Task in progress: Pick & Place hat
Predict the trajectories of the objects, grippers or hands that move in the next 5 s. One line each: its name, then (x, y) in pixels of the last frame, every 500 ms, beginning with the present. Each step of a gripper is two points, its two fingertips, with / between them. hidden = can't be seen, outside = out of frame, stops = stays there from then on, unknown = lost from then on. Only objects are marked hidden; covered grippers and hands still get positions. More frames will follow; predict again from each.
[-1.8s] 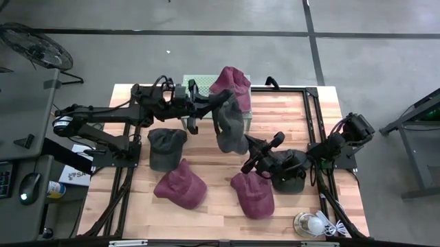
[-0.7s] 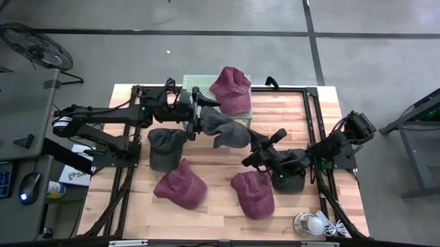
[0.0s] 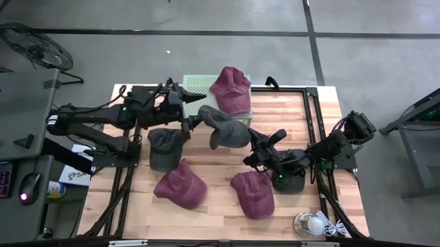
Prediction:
dark grey baseball cap: (226, 128) (223, 129) (220, 131) (217, 130) (215, 130) (215, 134) (216, 155) (219, 163) (221, 169) (220, 166) (217, 159)
robot's left gripper: (206, 96)/(211, 113) (195, 101)/(203, 119) (184, 104)/(195, 120) (185, 110)/(195, 126) (181, 110)/(192, 122) (187, 128)/(197, 140) (192, 151)/(197, 166) (189, 158)/(193, 173) (190, 163)/(190, 179) (187, 159)/(184, 174) (188, 156)/(185, 170)
robot's right gripper: (247, 129)/(247, 129) (246, 128)/(246, 128) (244, 129)/(244, 128) (240, 133)/(240, 132) (241, 127)/(241, 127) (238, 128)/(238, 128) (240, 150)/(240, 150) (245, 160)/(245, 160) (246, 160)/(246, 160) (245, 157)/(245, 157) (243, 149)/(243, 149)

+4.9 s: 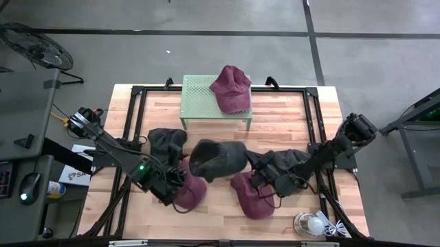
dark grey baseball cap: (218, 159) (215, 159) (214, 158) (213, 158) (213, 159) (209, 161) (196, 158) (188, 159) (201, 176) (212, 191) (214, 190)
robot's left gripper: (189, 155)/(185, 169) (191, 152)/(189, 165) (193, 151)/(193, 162) (195, 157)/(195, 158) (193, 150)/(193, 150) (192, 148)/(192, 148) (189, 143)/(189, 144) (193, 148)/(193, 148) (204, 162)/(203, 163) (221, 180)/(221, 180) (225, 187)/(224, 187)
robot's right gripper: (244, 151)/(244, 151) (242, 150)/(242, 150) (242, 150)/(242, 150) (242, 150)/(242, 150) (241, 152)/(243, 148) (234, 165)/(238, 155) (231, 180)/(233, 168) (223, 177)/(224, 164) (225, 169)/(222, 157) (230, 168)/(226, 156) (241, 173)/(234, 162)

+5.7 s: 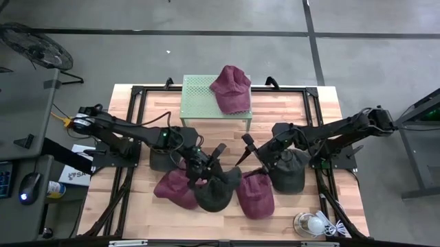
dark grey baseball cap: (217, 190) (221, 187) (224, 184) (230, 175) (234, 167) (234, 170) (238, 174) stops
robot's left gripper: (228, 184)/(227, 185) (237, 175)/(236, 175) (238, 168)/(237, 170) (235, 147)/(233, 157) (212, 131)/(213, 143) (216, 142)/(219, 153) (218, 144)/(223, 157) (224, 147)/(229, 158) (229, 153)/(233, 165) (232, 155)/(235, 167) (233, 157)/(236, 169)
robot's right gripper: (243, 177)/(236, 166) (246, 180)/(239, 172) (241, 175)/(241, 175) (236, 168)/(236, 168) (234, 163)/(234, 163) (235, 165)/(235, 165) (238, 169)/(238, 169) (241, 172)/(241, 172) stops

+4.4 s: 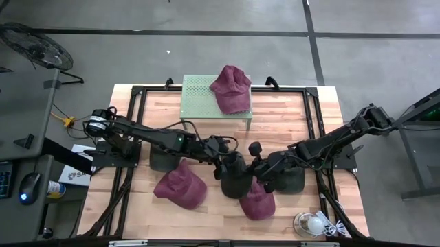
dark grey baseball cap: (236, 175) (236, 175) (236, 176) (236, 176) (236, 178) (241, 189) (239, 192) (241, 193) (242, 194) (240, 191) (240, 191)
robot's left gripper: (230, 155)/(234, 166) (233, 157)/(236, 169) (234, 159)/(236, 166) (233, 163)/(233, 163) (228, 157)/(229, 161) (230, 165)/(228, 178) (231, 166)/(228, 179) (232, 168)/(228, 182) (232, 175)/(226, 189) (231, 174)/(226, 189) (230, 174)/(228, 183)
robot's right gripper: (242, 173)/(242, 173) (241, 173)/(241, 173) (241, 173)/(241, 173) (241, 173)/(241, 173) (243, 181)/(243, 181) (245, 192)/(245, 191) (246, 195)/(246, 195) (244, 193)/(244, 193) (241, 188)/(241, 188) stops

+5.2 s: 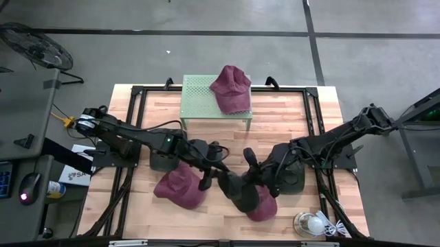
dark grey baseball cap: (240, 191) (239, 191) (232, 180) (223, 166) (211, 155) (198, 145) (194, 126) (197, 105) (201, 95) (202, 91) (203, 91)
robot's left gripper: (229, 172)/(228, 178) (228, 175)/(228, 175) (226, 172)/(226, 172) (215, 166)/(215, 166) (200, 146)/(200, 146) (188, 133)/(188, 133) (188, 114)/(188, 114) (187, 89)/(187, 89) (192, 77)/(192, 77) (195, 72)/(195, 72) (196, 70)/(196, 70)
robot's right gripper: (240, 187)/(240, 187) (240, 186)/(240, 186) (235, 176)/(233, 170) (237, 165)/(237, 154) (239, 164)/(240, 152) (241, 165)/(243, 154) (241, 167)/(243, 157) (241, 170)/(243, 160) stops

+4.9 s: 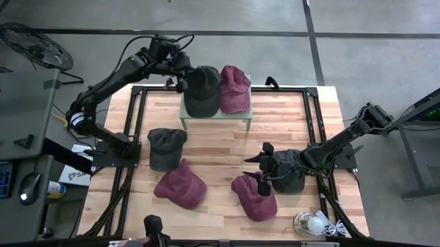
robot's left gripper: (196, 71)/(196, 71) (196, 67)/(196, 67) (195, 65)/(196, 68) (194, 62)/(196, 70) (200, 62)/(203, 71) (220, 93)/(221, 103) (224, 119)/(223, 129) (220, 133)/(220, 143) (215, 129)/(217, 138) (213, 134)/(216, 143) (219, 136)/(222, 145)
robot's right gripper: (242, 172)/(244, 162) (242, 171)/(244, 161) (244, 172)/(245, 161) (246, 172)/(248, 161) (260, 178)/(261, 168) (267, 181)/(269, 172) (267, 183)/(270, 175) (268, 185)/(272, 178) (271, 183)/(275, 177) (273, 182)/(277, 175) (277, 180)/(281, 173)

